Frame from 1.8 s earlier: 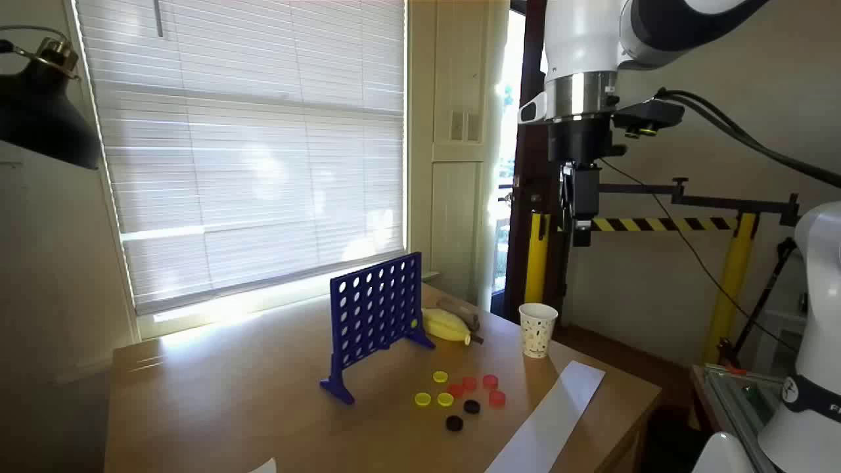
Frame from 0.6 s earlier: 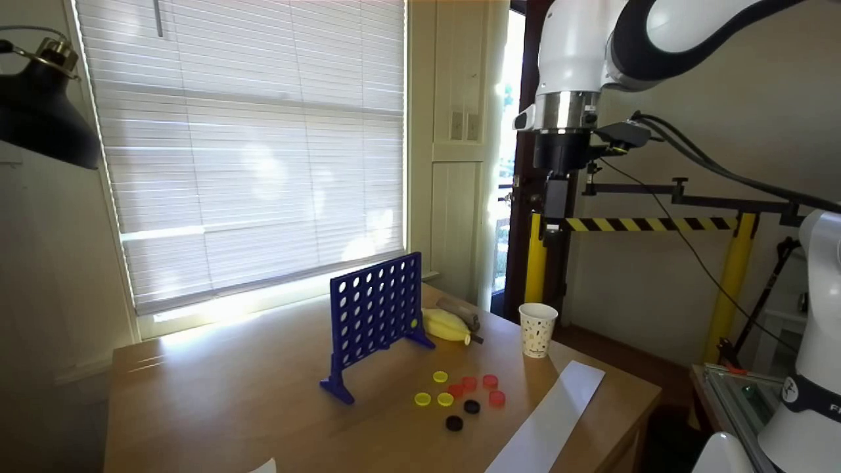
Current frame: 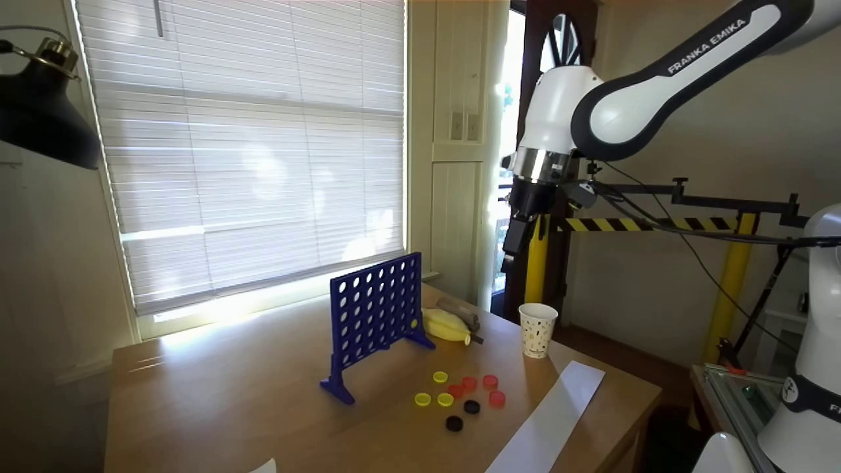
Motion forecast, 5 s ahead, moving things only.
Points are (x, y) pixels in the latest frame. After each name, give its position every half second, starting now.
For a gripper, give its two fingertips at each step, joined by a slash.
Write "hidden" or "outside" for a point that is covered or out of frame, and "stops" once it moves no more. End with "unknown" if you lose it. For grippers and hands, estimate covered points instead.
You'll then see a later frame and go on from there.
gripper: (516, 260)/(506, 272) (513, 265)/(503, 278) (494, 275)/(481, 286) (475, 299)/(463, 309) (462, 316)/(450, 328) (455, 341)/(444, 356) (451, 348)/(440, 365) (450, 355)/(438, 372) (451, 357)/(438, 376) (448, 359)/(436, 379) (442, 363)/(432, 380)

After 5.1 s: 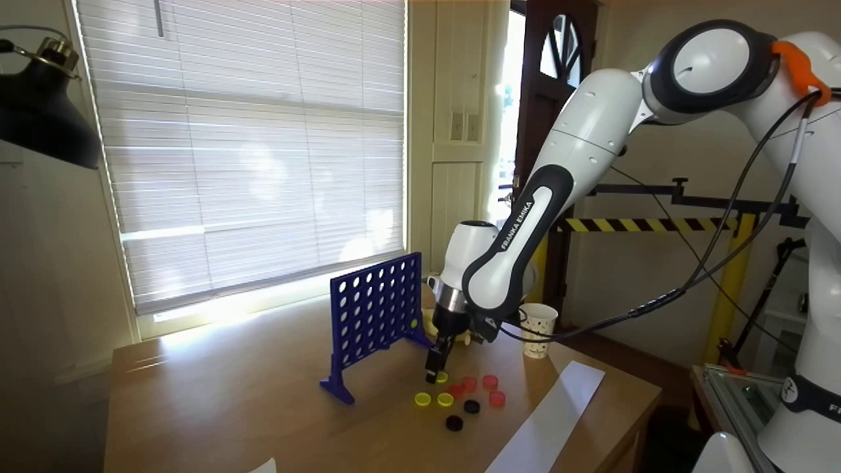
yellow game disc: (440, 377) (440, 377) (440, 377) (440, 377) (439, 377) (434, 369) (425, 342) (425, 304) (428, 274) (423, 259) (420, 248)
gripper: (440, 366)/(431, 380) (436, 370)/(431, 378) (439, 370)/(430, 385) (440, 371)/(432, 382) (438, 372)/(434, 379) (432, 367)/(427, 375) (422, 334)/(417, 341) (425, 293)/(420, 299) (427, 266)/(422, 271) (424, 247)/(418, 252) (418, 241)/(412, 246)

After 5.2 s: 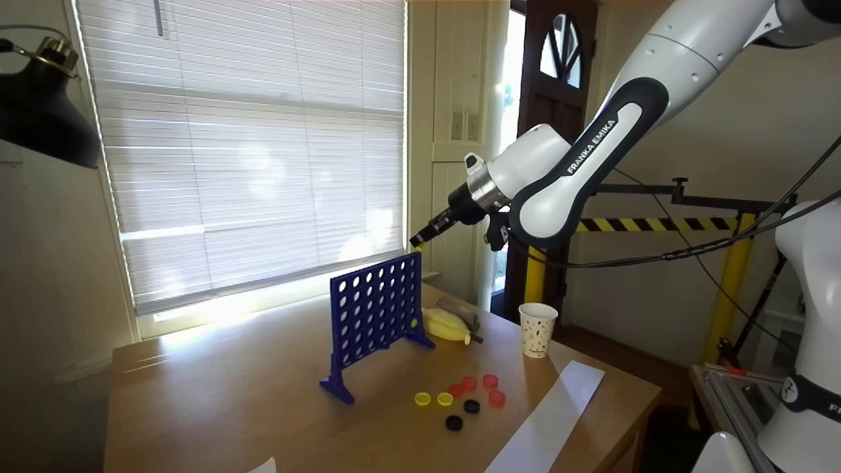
yellow game disc: (419, 247) (421, 246) (423, 244) (423, 245) (420, 247) (416, 245) (413, 245) (411, 247) (407, 248) stops
gripper: (419, 238)/(412, 243) (420, 237)/(413, 242) (421, 235)/(415, 240) (421, 235)/(415, 240) (420, 238)/(413, 244) (415, 235)/(408, 240) (411, 236)/(405, 242) (409, 237)/(403, 242) (406, 240)/(400, 246) stops

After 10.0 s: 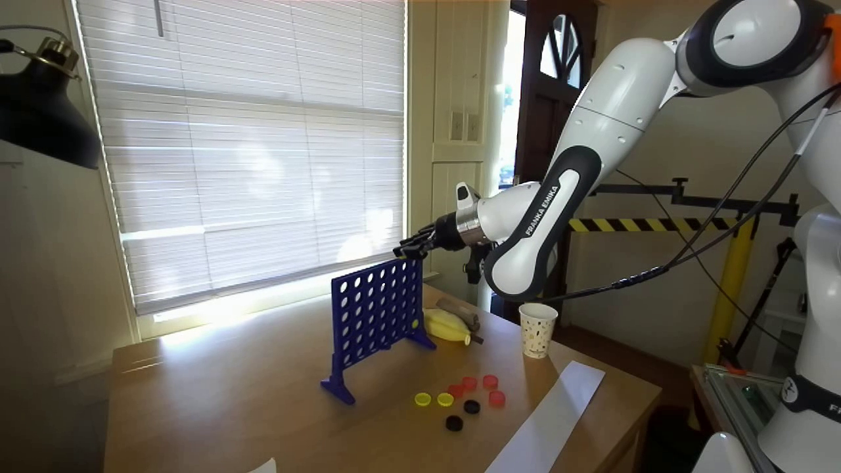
gripper: (401, 246)/(395, 253) (408, 242)/(396, 257) (412, 240)/(396, 258) (412, 229)/(395, 247) (419, 228)/(402, 244) (430, 263)/(418, 279) (436, 323)/(428, 345) (456, 323)/(449, 341) (462, 320)/(456, 338) (456, 330)/(452, 350) (446, 343)/(442, 365)

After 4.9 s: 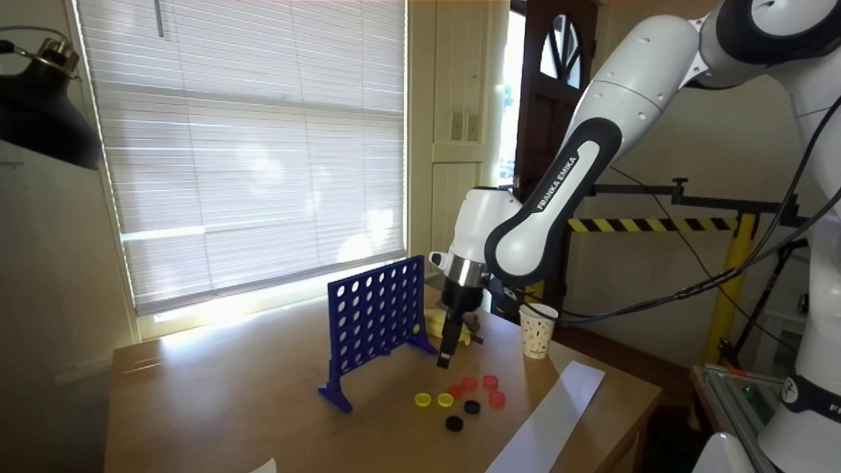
yellow game disc: (423, 399) (423, 399) (423, 399) (423, 399) (423, 399) (423, 399) (423, 400) (422, 400) (413, 387) (402, 357) (412, 332)
gripper: (447, 342)/(442, 364) (445, 346)/(439, 368) (434, 361)/(425, 385) (429, 370)/(420, 394) (426, 374)/(417, 399) (421, 386)/(416, 402) (423, 386)/(416, 406) (419, 392)/(416, 402) (409, 382)/(405, 391) (396, 349)/(392, 359) (406, 319)/(402, 328)

